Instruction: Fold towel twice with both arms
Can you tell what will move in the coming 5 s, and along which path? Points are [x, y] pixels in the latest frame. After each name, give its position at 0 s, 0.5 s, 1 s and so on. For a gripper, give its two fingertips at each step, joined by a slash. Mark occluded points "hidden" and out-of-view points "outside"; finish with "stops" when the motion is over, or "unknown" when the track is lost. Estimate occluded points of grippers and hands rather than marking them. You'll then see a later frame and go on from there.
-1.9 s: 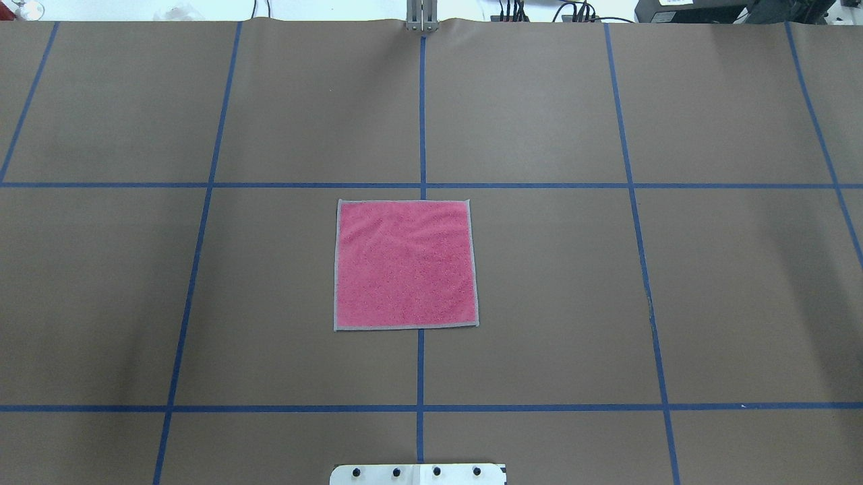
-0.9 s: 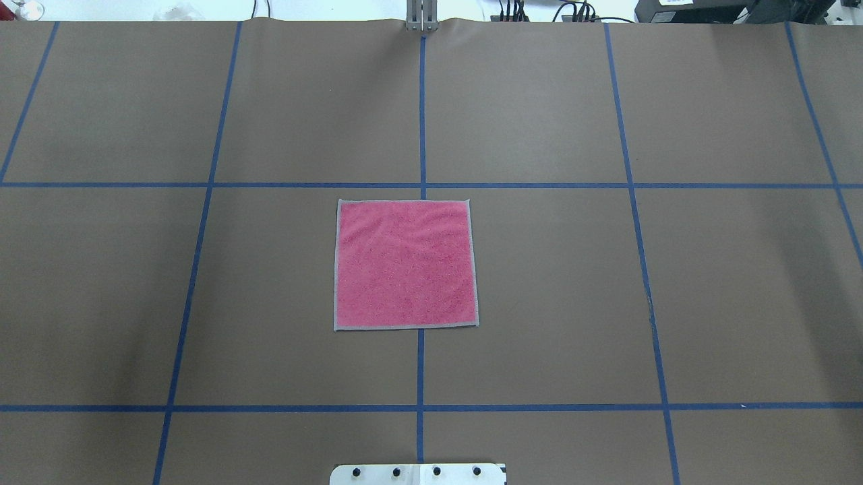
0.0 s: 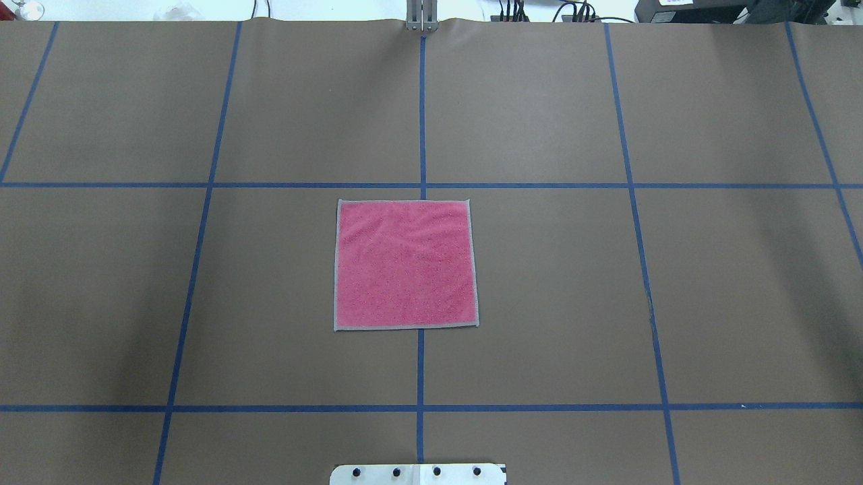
robot's left gripper: outside outside outside outside [26, 138]/[70, 141] [131, 183]/[173, 177] [240, 258]/[283, 249] [310, 302]/[352, 294] [325, 315]/[355, 310] [324, 318]/[354, 314] [327, 323]/[355, 319]
robot's right gripper: outside outside outside [859, 133]/outside [720, 145]/[769, 150] [576, 193]/[623, 205] [522, 253]/[571, 265] [494, 269]/[544, 280] stops

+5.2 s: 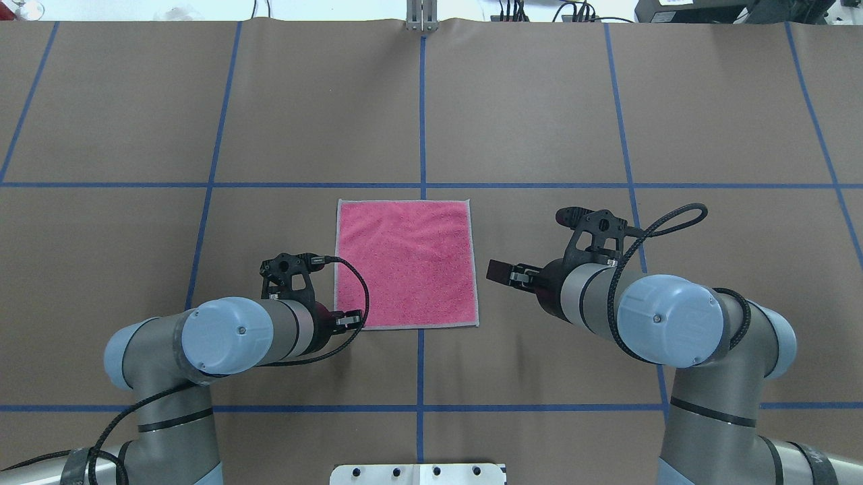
robot's left gripper: [331, 323]/[358, 320] [337, 322]/[363, 319] [338, 321]/[361, 318] [340, 321]/[363, 319] [340, 321]/[363, 320] [341, 321]/[360, 320] stops
robot's right gripper: [495, 269]/[545, 280] [495, 269]/[545, 280] [494, 269]/[544, 280] [494, 269]/[544, 280] [494, 269]/[544, 280] [494, 269]/[545, 280] [495, 270]/[545, 281] [481, 275]/[530, 285] [455, 304]/[502, 312] [456, 317]/[497, 322] [458, 317]/[487, 321]

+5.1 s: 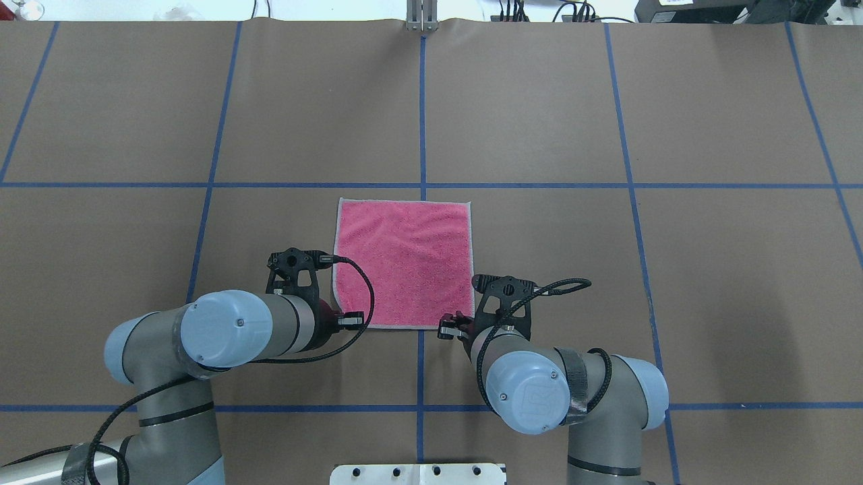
pink and grey towel: [403, 264] [403, 264] [403, 264] [403, 264] [403, 264] [403, 265] [403, 269] [403, 268] [403, 258] [403, 250] [403, 246]
robot's left gripper: [348, 319]/[348, 319] [347, 319]/[348, 319] [347, 319]/[348, 319] [347, 319]/[348, 319] [347, 319]/[348, 319] [348, 319]/[348, 319] [350, 318]/[351, 318] [349, 316]/[350, 316] [347, 293]/[348, 293] [349, 266]/[350, 266] [348, 252]/[348, 252]
robot's right gripper: [458, 317]/[486, 321] [452, 317]/[479, 321] [453, 318]/[477, 321] [455, 318]/[473, 320] [458, 318]/[467, 319] [460, 315]/[467, 316] [462, 313]/[463, 313] [463, 312]/[464, 312] [467, 282]/[468, 282] [467, 262]/[468, 262] [462, 250]/[463, 251]

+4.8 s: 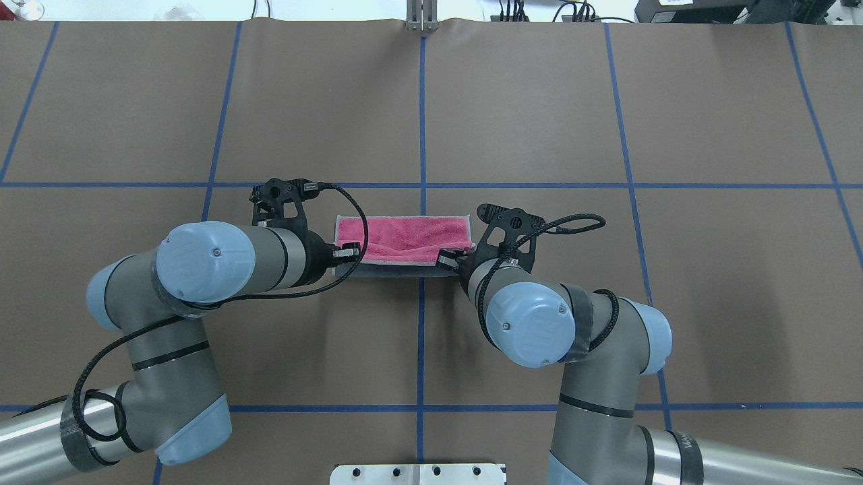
robot's left gripper: [346, 255]/[347, 255] [350, 245]/[351, 245] [345, 239]/[345, 239] [336, 232]/[355, 229] [312, 211]/[359, 202] [321, 233]/[366, 224] [350, 249]/[352, 249] [351, 259]/[352, 259] [353, 265]/[353, 265] [349, 251]/[349, 251] [360, 208]/[360, 208]
robot's right gripper: [466, 254]/[467, 255] [461, 244]/[462, 244] [466, 234]/[467, 234] [446, 218]/[474, 225] [437, 197]/[486, 209] [446, 199]/[497, 208] [456, 200]/[507, 209] stops

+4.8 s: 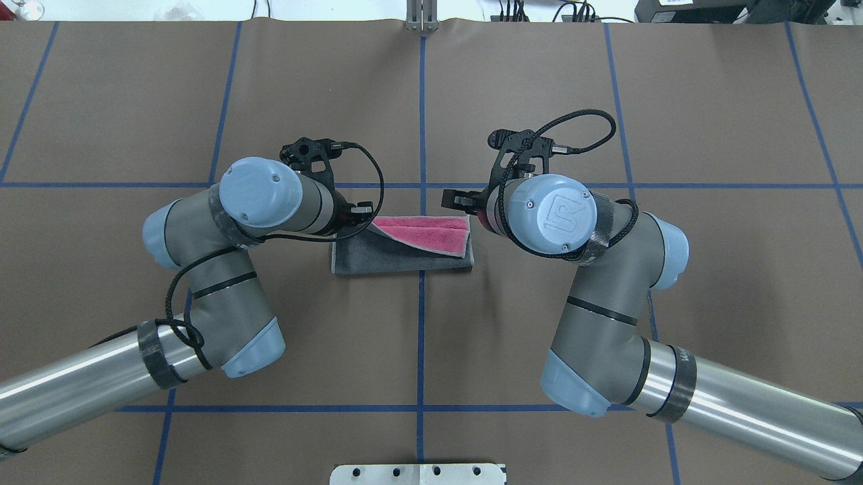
robot's left gripper: [353, 221]/[353, 221] [358, 177]/[358, 177] [355, 177]/[355, 177] [303, 220]/[332, 215] [312, 260]/[354, 238] [323, 270]/[357, 238] [330, 281]/[358, 254] [335, 278]/[356, 259] [332, 275]/[352, 256] [331, 274]/[350, 256] [335, 267]/[346, 257]
robot's right gripper: [458, 202]/[508, 210] [458, 202]/[509, 210] [461, 201]/[512, 208] [498, 188]/[549, 190] [574, 164]/[625, 158] [624, 156]/[676, 148] stops

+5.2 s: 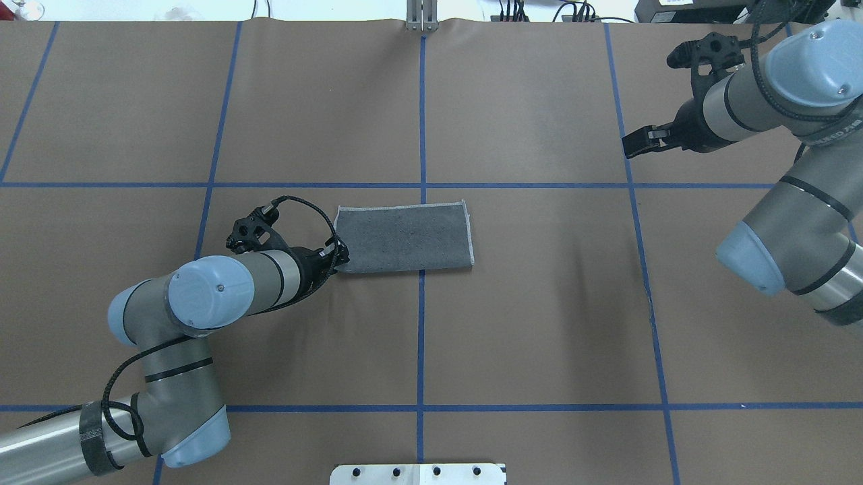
pink and grey towel: [402, 238] [403, 238] [404, 238] [411, 237] [419, 234] [430, 231] [440, 229] stops
robot's left gripper: [334, 267]/[345, 256] [338, 264]/[347, 255] [342, 259]/[343, 259] [357, 251]/[358, 251] [377, 236]/[378, 236] [414, 218]/[415, 218] [448, 220]/[448, 219] [462, 219]/[463, 219] [465, 220]/[466, 220] [473, 219]/[478, 218] [465, 221]/[509, 209]
robot's right gripper: [628, 153]/[679, 145] [628, 154]/[680, 145] [634, 148]/[686, 140] [693, 138]/[745, 125] [815, 159]/outside [860, 179]/outside stops

